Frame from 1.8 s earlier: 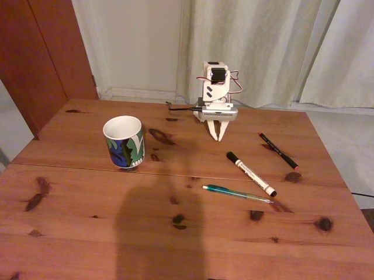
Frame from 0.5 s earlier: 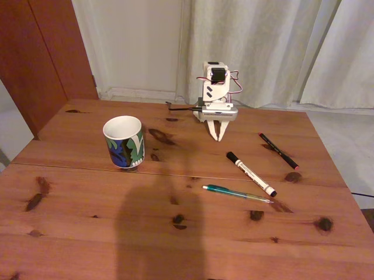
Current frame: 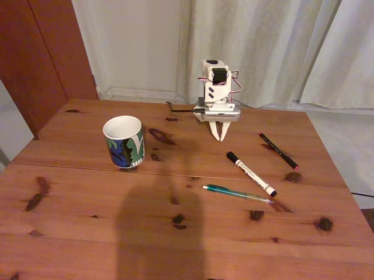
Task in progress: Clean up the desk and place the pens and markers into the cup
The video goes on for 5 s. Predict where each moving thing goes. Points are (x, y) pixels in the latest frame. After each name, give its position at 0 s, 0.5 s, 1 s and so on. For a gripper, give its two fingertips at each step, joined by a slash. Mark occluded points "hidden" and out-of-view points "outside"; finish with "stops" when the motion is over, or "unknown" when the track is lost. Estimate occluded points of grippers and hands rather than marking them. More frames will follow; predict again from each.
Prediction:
gripper: (219, 140)/(218, 140) (231, 145)/(231, 145) (270, 146)/(270, 146) (286, 144)/(286, 144) (288, 150)/(288, 150) (283, 154)/(283, 154) (284, 150)/(284, 150) (281, 150)/(281, 150) (281, 150)/(281, 150) (279, 151)/(274, 154) (282, 149)/(276, 151)

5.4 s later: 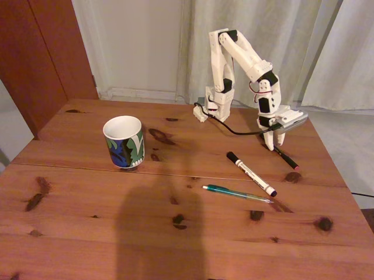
black pen with red ends: (279, 151) (279, 151) (279, 151) (279, 151) (281, 157) (282, 165) (236, 146) (169, 116) (120, 91) (106, 80) (106, 97)
gripper: (282, 148)/(276, 150) (275, 148)/(270, 150) (281, 149)/(276, 151) (278, 146)/(274, 149) (276, 146)/(275, 147) (279, 163)/(278, 164) (240, 154)/(238, 155) (163, 133)/(161, 132) (122, 102)/(121, 102) (109, 93)/(108, 93) (107, 92)/(104, 90)

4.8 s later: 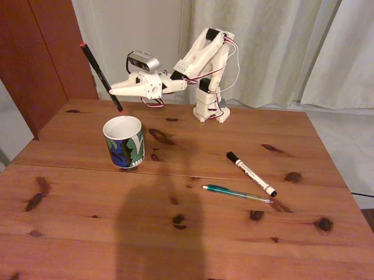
black pen with red ends: (102, 78) (113, 127) (115, 137) stops
gripper: (107, 91)/(106, 91) (107, 92)/(104, 90) (179, 135)/(172, 133) (241, 167)/(235, 168) (252, 165)/(246, 166) (265, 173)/(259, 174) (265, 175)/(256, 178) (262, 175)/(251, 178) (250, 171)/(240, 174) (248, 168)/(238, 171) (245, 167)/(236, 170)

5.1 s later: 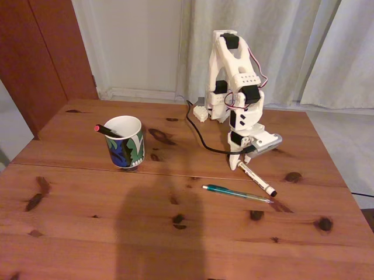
white marker with black cap: (251, 174) (218, 159) (184, 143) (151, 128) (142, 99) (116, 84) (96, 90) (94, 94) (97, 98) (102, 107) (116, 127)
translucent teal pen: (237, 194) (236, 197) (235, 199) (234, 202) stops
gripper: (245, 167)/(237, 170) (242, 168)/(239, 168) (222, 180)/(218, 179) (166, 142)/(163, 142) (152, 115)/(149, 115) (124, 99)/(123, 99) (102, 105)/(100, 104) (105, 111)/(103, 110) (108, 116)/(106, 115) (109, 118)/(108, 116) (110, 120)/(107, 117)

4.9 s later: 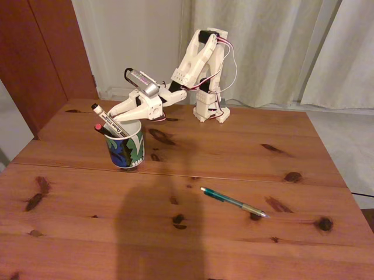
gripper: (110, 120)/(107, 117) (122, 135)/(117, 132) (178, 163)/(171, 161) (211, 169)/(205, 169) (222, 174)/(215, 175) (227, 174)/(221, 175) (231, 180)/(227, 182) (230, 192)/(226, 194) (229, 192)/(227, 194) (225, 181)/(224, 182) (223, 177)/(222, 178)

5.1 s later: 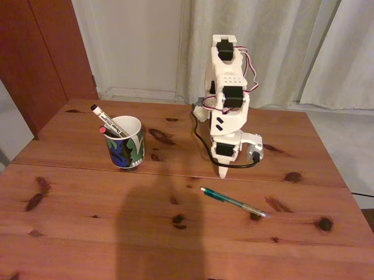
translucent teal pen: (234, 202) (234, 202) (234, 202) (234, 202) (234, 202) (234, 202) (236, 199) (237, 196) (238, 193) (232, 192) (213, 194)
gripper: (224, 177)/(223, 178) (230, 179)/(229, 180) (229, 179)/(226, 184) (232, 186)/(226, 194) (231, 194)/(225, 203) (229, 189)/(224, 197) (230, 189)/(224, 197) (232, 190)/(227, 199) (232, 192)/(229, 197) (228, 192)/(227, 194) (199, 188)/(197, 188)

